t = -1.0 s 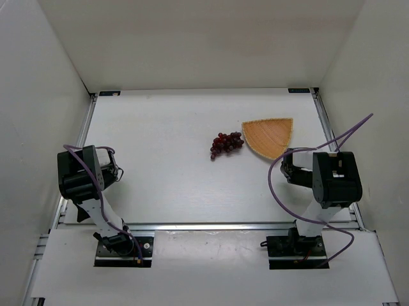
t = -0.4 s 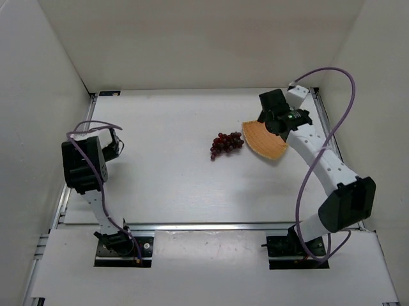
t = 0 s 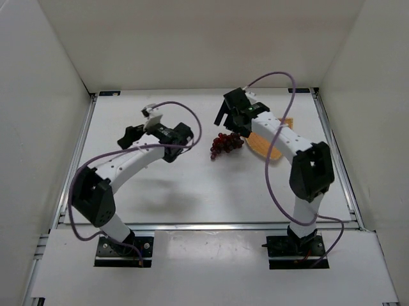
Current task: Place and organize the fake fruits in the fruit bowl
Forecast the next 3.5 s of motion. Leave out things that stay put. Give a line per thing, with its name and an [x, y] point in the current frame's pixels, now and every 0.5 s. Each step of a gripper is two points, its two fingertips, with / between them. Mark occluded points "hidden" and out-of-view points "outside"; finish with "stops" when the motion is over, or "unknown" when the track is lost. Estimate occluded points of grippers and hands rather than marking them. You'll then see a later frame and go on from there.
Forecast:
bunch of dark red grapes: [226, 144] [227, 144] [228, 145] [247, 126] [262, 134] [267, 139] stops
robot's left gripper: [117, 142]/[137, 134] [131, 121]/[159, 127] [171, 131]/[190, 150] [146, 129]/[167, 143] [126, 130]/[148, 138] [113, 137]/[137, 141] [94, 161]/[117, 158] [94, 168]/[117, 163]
robot's right gripper: [219, 124]/[239, 133] [220, 137]/[237, 148] [225, 143]/[230, 147] [236, 127]/[241, 130] [259, 128]/[279, 135] [293, 122]/[313, 137] [300, 156]/[317, 173] [305, 165]/[321, 183]

